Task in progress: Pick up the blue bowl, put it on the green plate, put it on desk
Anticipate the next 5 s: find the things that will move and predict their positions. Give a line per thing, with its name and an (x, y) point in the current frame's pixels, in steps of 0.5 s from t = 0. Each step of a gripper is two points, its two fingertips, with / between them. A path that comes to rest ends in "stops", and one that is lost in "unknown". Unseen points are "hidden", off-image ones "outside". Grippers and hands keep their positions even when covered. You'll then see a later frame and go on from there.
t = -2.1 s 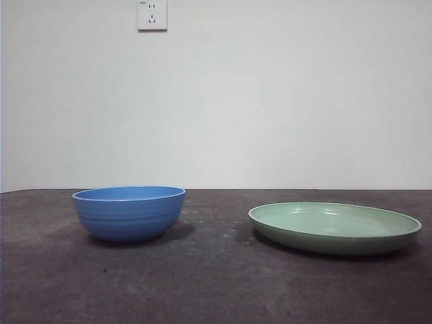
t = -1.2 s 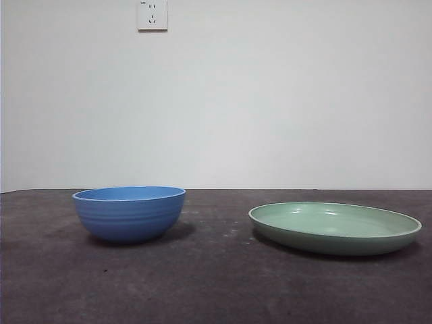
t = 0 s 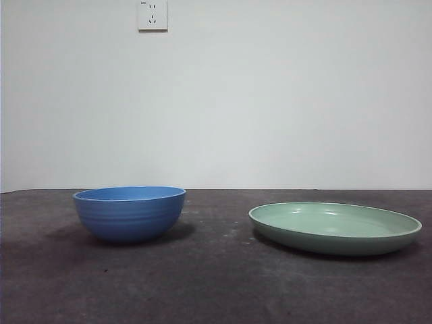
blue bowl: (129, 214) (129, 214) (129, 214) (129, 214) (129, 214) (129, 214) (129, 214) (129, 212) (135, 186) (193, 118) (260, 113)
left gripper: outside (11, 21)/(57, 0) (13, 35)/(61, 2) (29, 73)/(78, 29) (56, 128)/(106, 107) (66, 190)/(116, 179) (69, 212)/(104, 206) (81, 207)/(90, 205) (86, 176)/(97, 178) (141, 113)/(151, 113) (207, 113)/(216, 111)

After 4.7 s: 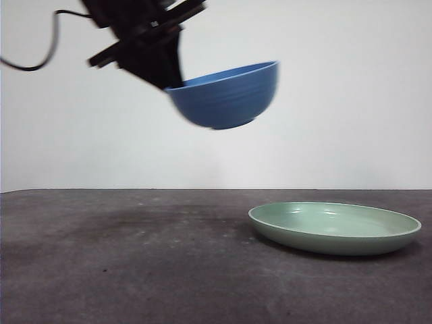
blue bowl: (224, 95) (283, 125) (302, 170) (319, 207) (324, 211) stops
left gripper: (170, 92)/(180, 92) (230, 126)/(239, 124) (249, 168)/(257, 168) (266, 201)/(273, 202) (270, 203)/(281, 200) (266, 191)/(290, 186) (236, 82)/(261, 71) outside outside (101, 37)/(121, 3) (99, 31)/(119, 0)

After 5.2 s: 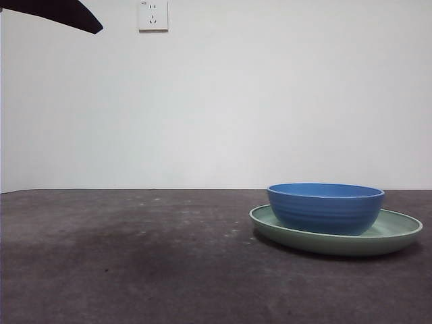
blue bowl: (325, 211) (325, 211) (325, 211) (325, 211) (322, 205) (291, 180) (225, 178) (197, 195) (194, 207) stops
green plate: (335, 228) (335, 228) (335, 228) (335, 228) (333, 223) (301, 200) (234, 198) (204, 214) (202, 225) stops
right gripper: outside (429, 86)/(431, 103) (396, 185)/(431, 198) (396, 216)/(415, 219) (393, 214)/(405, 214) (362, 191)/(373, 190) (299, 189)/(309, 189) (270, 208)/(280, 207) (264, 218)/(281, 223) (289, 154)/(309, 166) (337, 37)/(358, 52)

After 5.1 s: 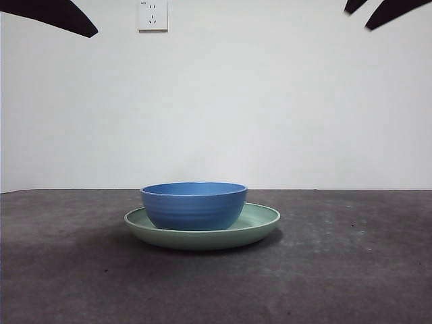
left gripper: (95, 34)/(115, 0) (95, 34)/(115, 0) (95, 34)/(115, 0) (99, 22)/(107, 7) (101, 18)/(106, 10) (102, 18)/(107, 9) outside outside outside outside outside
right gripper: (347, 13)/(369, 28) (369, 19)/(388, 45) (380, 31)/(397, 58) (385, 39)/(393, 51) stops

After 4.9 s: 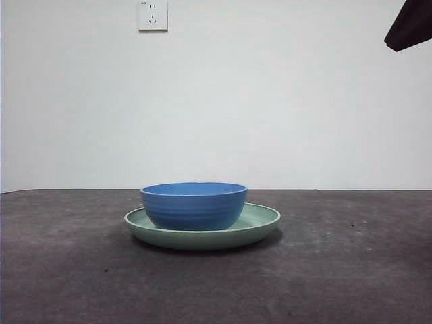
right gripper: (386, 42)/(391, 49) (386, 42)/(391, 49) (386, 42)/(391, 49) (402, 9)/(407, 16) outside outside outside outside outside outside outside

